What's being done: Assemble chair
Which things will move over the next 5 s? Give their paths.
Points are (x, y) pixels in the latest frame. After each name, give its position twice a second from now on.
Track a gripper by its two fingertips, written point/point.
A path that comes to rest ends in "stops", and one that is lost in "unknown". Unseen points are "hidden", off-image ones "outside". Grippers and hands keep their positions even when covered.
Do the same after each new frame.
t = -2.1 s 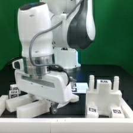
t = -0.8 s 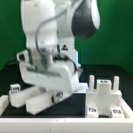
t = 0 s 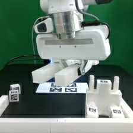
white chair back: (65, 69) (81, 64) (99, 61) (107, 64) (105, 67) (106, 68) (107, 69) (107, 69) (104, 69) (106, 69) (106, 69)
gripper: (70, 74)/(79, 74) (99, 65)/(109, 66) (102, 66)/(113, 67) (114, 69)/(124, 69) (110, 73)/(121, 73) (112, 74)/(123, 75) (113, 75)/(124, 75) (113, 74)/(123, 75) (110, 74)/(121, 74) (112, 74)/(123, 74) (112, 75)/(122, 74)

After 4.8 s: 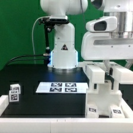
white chair back: (106, 69) (106, 69) (104, 74) (106, 76) (103, 77) (101, 83) (100, 84) stops
white chair seat with legs: (104, 100) (104, 100) (103, 99) (105, 100) (102, 101) (100, 101) stops
gripper: (112, 75)/(122, 74) (112, 74)/(122, 74) (110, 79)/(121, 79) (112, 81)/(122, 82) (112, 82)/(122, 82) (105, 81)/(128, 82) (99, 71)/(123, 71) (96, 65)/(120, 65) (65, 62)/(89, 61) (56, 63)/(80, 61) (24, 76)/(46, 76)

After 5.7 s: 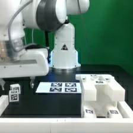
white cube nut with tags: (14, 96) (14, 96) (14, 96) (14, 96) (17, 95) (28, 94) (34, 94) (40, 94) (39, 94) (38, 94) (38, 94)
gripper: (7, 90)/(27, 89) (6, 92)/(26, 91) (4, 95)/(23, 95) (7, 95)/(18, 95) (11, 95)/(20, 95) (22, 94)/(31, 94) (35, 94)/(43, 93) (35, 94)/(43, 92) (36, 95)/(40, 92) (36, 96)/(40, 91) (31, 94)/(46, 87)

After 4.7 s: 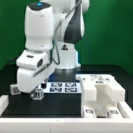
white cube nut with tags: (38, 94) (38, 94) (38, 94) (38, 94) (38, 94) hidden hidden hidden (45, 83) (60, 75) (76, 66)
gripper: (34, 96)/(42, 89) (29, 93)/(45, 88) (27, 92)/(46, 91) (29, 91)/(48, 91) (32, 91)/(50, 91) (29, 92)/(47, 94) (29, 92)/(47, 94) (34, 93)/(42, 94) (39, 79)/(47, 79) (38, 76)/(47, 75) (80, 59)/(89, 59)

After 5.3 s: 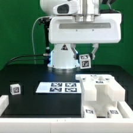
white chair back: (100, 84) (100, 84) (100, 84) (101, 84) (102, 84) (101, 84) (99, 82) (98, 82) (97, 82) (97, 81) (98, 82)
white chair seat with legs: (100, 101) (100, 101) (100, 101) (101, 101) (102, 101) (102, 100) (101, 96) (100, 95) (98, 94) (99, 94) (100, 96)
white cube nut with tags: (85, 61) (97, 62) (110, 68) (114, 71) (115, 74) (113, 74) (109, 73) (107, 72) (105, 71) (106, 71) (108, 71)
gripper: (80, 59)/(89, 59) (91, 60)/(101, 60) (111, 66)/(120, 65) (106, 69)/(115, 69) (109, 73)/(118, 73) (109, 73)/(118, 73) (103, 73)/(123, 73) (101, 72)/(125, 71) (97, 65)/(120, 64) (92, 73)/(114, 72) (93, 76)/(116, 76)

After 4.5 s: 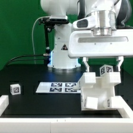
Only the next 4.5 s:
white chair back: (97, 81) (98, 82) (100, 83) (101, 83) (101, 83) (101, 83) (101, 83) (101, 83) (103, 83) (105, 83)
white chair seat with legs: (99, 94) (100, 96) (101, 99) (101, 99) (101, 99) (101, 99) (101, 99) (101, 99) (103, 100) (105, 100)
white cube nut with tags: (106, 71) (108, 71) (112, 73) (112, 73) (112, 74) (112, 74) (112, 74) (112, 74) (115, 74) (117, 74)
gripper: (92, 73)/(114, 72) (93, 76)/(116, 76) (94, 82)/(118, 82) (95, 84)/(119, 84) (100, 74)/(125, 73) (108, 66)/(131, 64) (105, 70)/(128, 69) (105, 76)/(127, 75) (110, 76)/(119, 76) (113, 76)/(122, 77)

